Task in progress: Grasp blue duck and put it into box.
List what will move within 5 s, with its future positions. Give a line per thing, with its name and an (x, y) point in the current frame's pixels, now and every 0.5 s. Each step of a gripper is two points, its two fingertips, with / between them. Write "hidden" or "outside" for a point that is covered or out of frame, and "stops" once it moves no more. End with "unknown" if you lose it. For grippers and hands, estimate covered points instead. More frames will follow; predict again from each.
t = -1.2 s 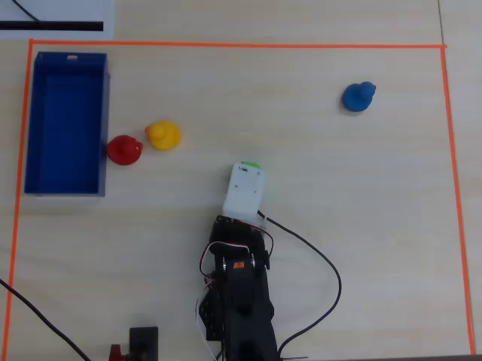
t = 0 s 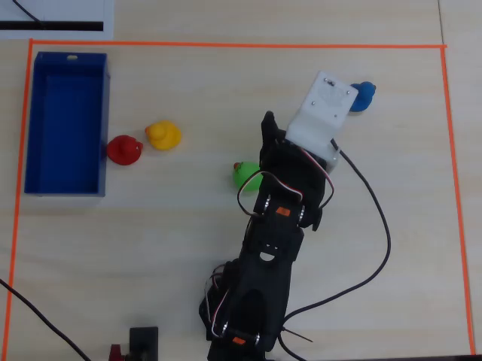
blue duck: (359, 97) (359, 97) (359, 97) (359, 97) (359, 97) (359, 97) (359, 97) (359, 97) (358, 96) (358, 92) (317, 65)
gripper: (301, 132)/(275, 116) (372, 90)/(346, 68) (437, 72)/(412, 44) (445, 47)/(421, 19) (435, 69)/(414, 45) (402, 88)/(381, 67) (391, 85)/(370, 65) (384, 93)/(363, 73) (376, 96)/(355, 77) (367, 99)/(356, 89) (341, 76)/(337, 70)

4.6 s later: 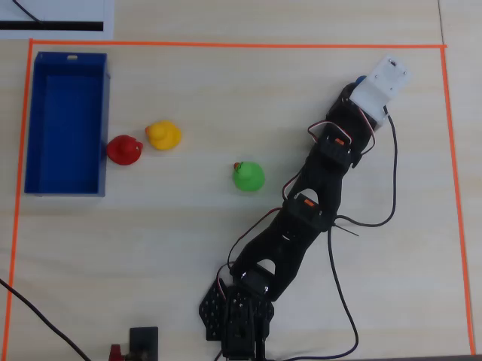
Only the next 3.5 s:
blue duck: (358, 91) (307, 59) (66, 126) (61, 127) (56, 127) stops
gripper: (366, 98)/(358, 91) (307, 66)/(302, 59) (80, 131)/(72, 128) (77, 122)/(39, 111) (176, 137)/(175, 136) (226, 195)/(226, 195) (231, 224)/(230, 224) unknown

